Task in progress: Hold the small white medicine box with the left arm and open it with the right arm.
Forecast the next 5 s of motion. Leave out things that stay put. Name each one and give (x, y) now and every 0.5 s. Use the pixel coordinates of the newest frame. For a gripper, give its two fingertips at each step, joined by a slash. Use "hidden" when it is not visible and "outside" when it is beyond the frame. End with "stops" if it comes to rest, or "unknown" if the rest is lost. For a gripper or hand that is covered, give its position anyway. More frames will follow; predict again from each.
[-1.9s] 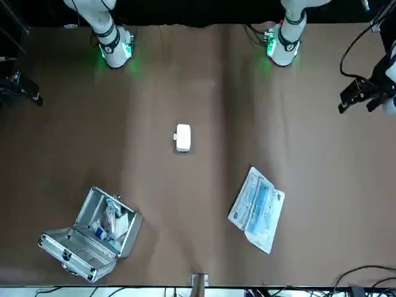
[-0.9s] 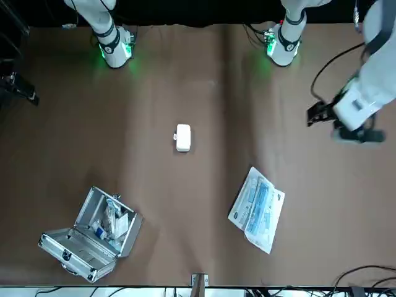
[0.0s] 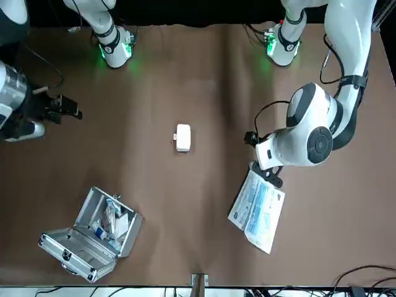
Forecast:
left gripper: (82, 114)/(81, 118) (101, 128)/(100, 131) (112, 132)/(111, 134) (123, 132)/(123, 134) (135, 130)/(135, 133) (142, 132)/(142, 134) (148, 132)/(148, 134) (153, 132)/(153, 134) (157, 132)/(157, 135) (159, 134)/(159, 135) (162, 134)/(162, 136)
right gripper: (245, 142)/(259, 159) (239, 142)/(248, 165) (234, 150)/(237, 174) (226, 151)/(224, 176) (217, 148)/(211, 172) (204, 142)/(198, 166) (199, 139)/(193, 161) (197, 140)/(190, 160) (196, 141)/(190, 161) (195, 142)/(189, 162) (191, 141)/(185, 160)

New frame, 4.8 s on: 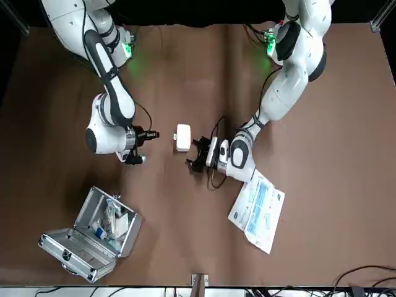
left gripper: (160, 134)/(160, 135) (165, 134)/(165, 136) (166, 135)/(166, 137) (168, 135)/(168, 137) (170, 135)/(170, 137) (171, 135)/(171, 137) (173, 135)/(173, 137) (174, 135)/(174, 137) stops

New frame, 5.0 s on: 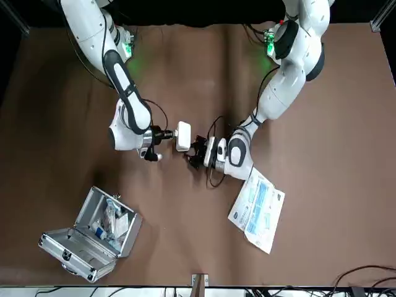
left gripper: (176, 133)/(176, 135) (177, 132)/(177, 134) (178, 131)/(178, 133) (182, 129)/(182, 131) (187, 127)/(187, 129) (188, 126)/(188, 129) (190, 126)/(190, 128) (194, 126)/(194, 128) (197, 127)/(197, 129) (199, 129)/(199, 131) (199, 129)/(199, 131)
right gripper: (189, 144)/(184, 154) (189, 144)/(184, 155) (189, 144)/(184, 156) (189, 145)/(184, 157) (189, 145)/(184, 157) (192, 146)/(186, 163) (196, 147)/(190, 168) (208, 150)/(202, 172) (229, 155)/(223, 179) (253, 160)/(248, 186) (273, 162)/(270, 190)

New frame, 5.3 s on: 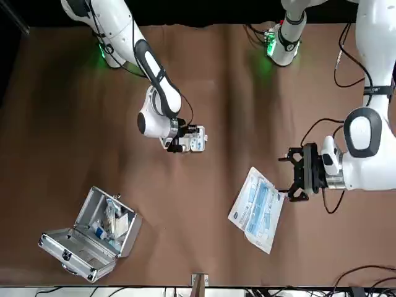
left gripper: (199, 129)/(199, 131) (199, 129)/(199, 131) (196, 130)/(196, 132) (193, 130)/(193, 132) (167, 133)/(166, 136) (135, 138)/(134, 140) (96, 135)/(96, 138) (72, 128)/(71, 131) (58, 112)/(56, 115) (46, 84)/(44, 87) (44, 88)/(42, 90)
right gripper: (278, 160)/(278, 191) (280, 157)/(291, 184) (291, 156)/(308, 172) (303, 155)/(326, 161) (312, 145)/(339, 146) (322, 134)/(350, 132) (324, 136)/(352, 135) (320, 138)/(349, 137) (326, 135)/(354, 133) (337, 137)/(366, 132) (337, 132)/(365, 129)

